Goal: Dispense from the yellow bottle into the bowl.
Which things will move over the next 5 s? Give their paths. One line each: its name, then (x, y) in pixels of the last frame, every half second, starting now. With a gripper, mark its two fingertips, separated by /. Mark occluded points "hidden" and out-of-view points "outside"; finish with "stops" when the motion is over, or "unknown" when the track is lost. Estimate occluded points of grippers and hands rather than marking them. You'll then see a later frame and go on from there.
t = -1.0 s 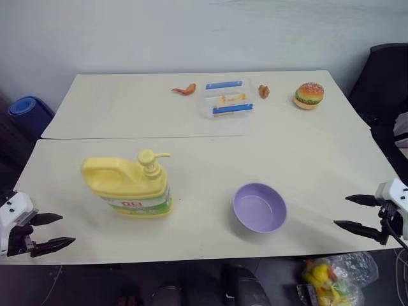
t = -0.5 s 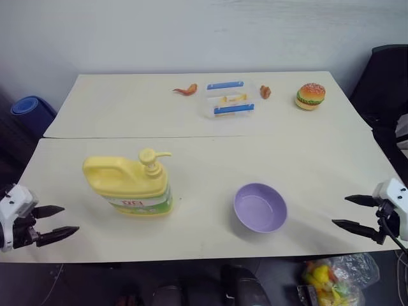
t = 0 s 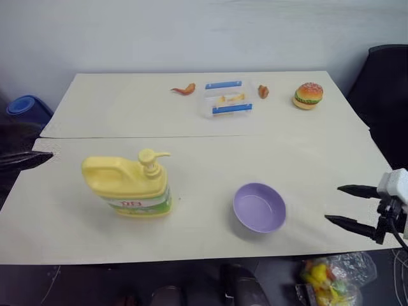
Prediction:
purple bowl: (259, 208) (259, 208) (261, 207) (265, 195) (250, 161) (211, 157) (191, 155) (189, 148) (186, 145) (189, 147) (192, 150)
left gripper: (54, 154)/(52, 157) (155, 185)/(131, 234) (160, 180)/(137, 225) (165, 162)/(143, 207) (157, 109)/(144, 150) (154, 130)/(149, 144) (155, 142)/(154, 145) (157, 143)/(156, 146) (155, 143)/(154, 147) (156, 151)/(154, 154) (165, 124)/(163, 133)
right gripper: (337, 188)/(324, 216) (260, 214)/(255, 248) (255, 220)/(249, 237) (259, 211)/(252, 216) (249, 180)/(243, 189) (218, 174)/(214, 185) (203, 172)/(201, 184) (201, 168)/(199, 179) (198, 165)/(196, 177) (200, 166)/(198, 178) (202, 170)/(200, 180)

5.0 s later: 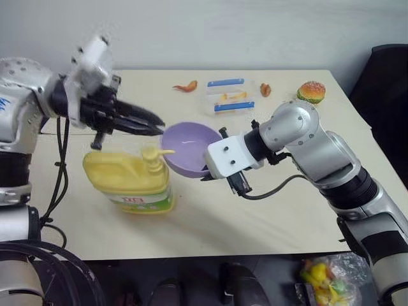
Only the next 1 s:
purple bowl: (192, 150) (217, 167) (244, 180)
left gripper: (165, 124)/(163, 133) (149, 120)/(142, 148) (130, 142)/(118, 187)
right gripper: (202, 170)/(200, 180) (221, 185)/(221, 193) (242, 197)/(245, 203)

